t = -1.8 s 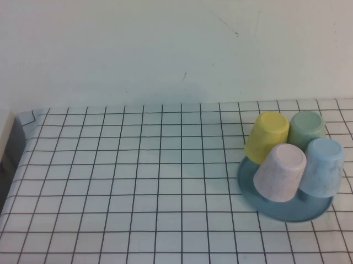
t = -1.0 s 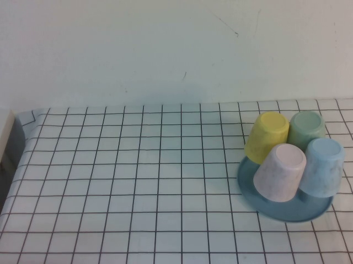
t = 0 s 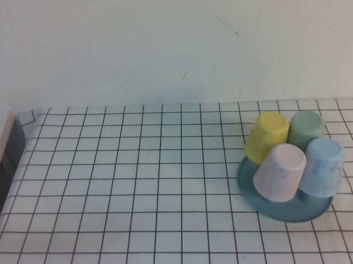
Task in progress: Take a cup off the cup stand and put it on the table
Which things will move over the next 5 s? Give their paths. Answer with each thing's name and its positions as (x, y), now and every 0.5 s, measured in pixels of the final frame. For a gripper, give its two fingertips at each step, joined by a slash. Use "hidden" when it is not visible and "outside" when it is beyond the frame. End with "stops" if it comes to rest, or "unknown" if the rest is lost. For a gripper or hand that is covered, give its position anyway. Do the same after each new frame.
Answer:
light blue cup: (322, 167) (322, 167) (322, 167) (322, 167) (323, 167) (323, 168) (323, 168) (322, 170) (332, 148) (343, 97) (265, 64)
robot's left gripper: outside outside outside outside (31, 243)/(31, 243) (32, 242)/(32, 242) (32, 242)/(32, 242) (32, 242)/(32, 242) (38, 239)/(38, 239) (67, 203)/(67, 203) (92, 196)/(94, 184)
robot's right gripper: outside outside outside outside outside (322, 153)/(340, 136) (312, 163)/(325, 145) (317, 164)/(326, 148) (327, 154)/(335, 136) (352, 87)/outside (282, 16)/(285, 5)

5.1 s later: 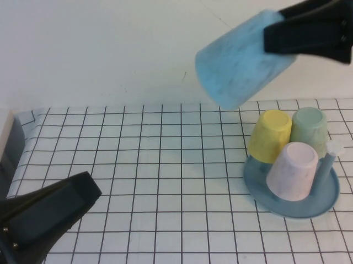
light blue cup: (245, 59) (164, 139) (118, 171) (107, 192) (104, 185) (97, 144) (155, 168) (169, 178) (178, 184) stops
robot's left gripper: (91, 195)/(93, 183) (79, 183)/(79, 162) (90, 193)/(89, 178) (96, 195)/(96, 195) (101, 198)/(101, 198) (95, 146)/(95, 146) (171, 166)/(171, 166) (187, 182)/(187, 183) (178, 167)/(201, 177) (164, 96)/(165, 97) (91, 128)/(91, 128)
robot's right gripper: (260, 47)/(261, 35) (188, 122)/(184, 106) (131, 165)/(135, 138) (130, 161)/(134, 136) (164, 109)/(165, 89) (283, 146)/(283, 146) outside outside outside outside outside

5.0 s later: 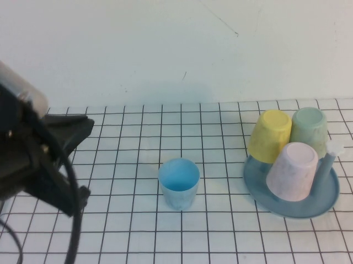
robot's left gripper: (91, 128)/(91, 128) (77, 133)/(77, 133) (2, 74)/(3, 74) outside outside outside stops

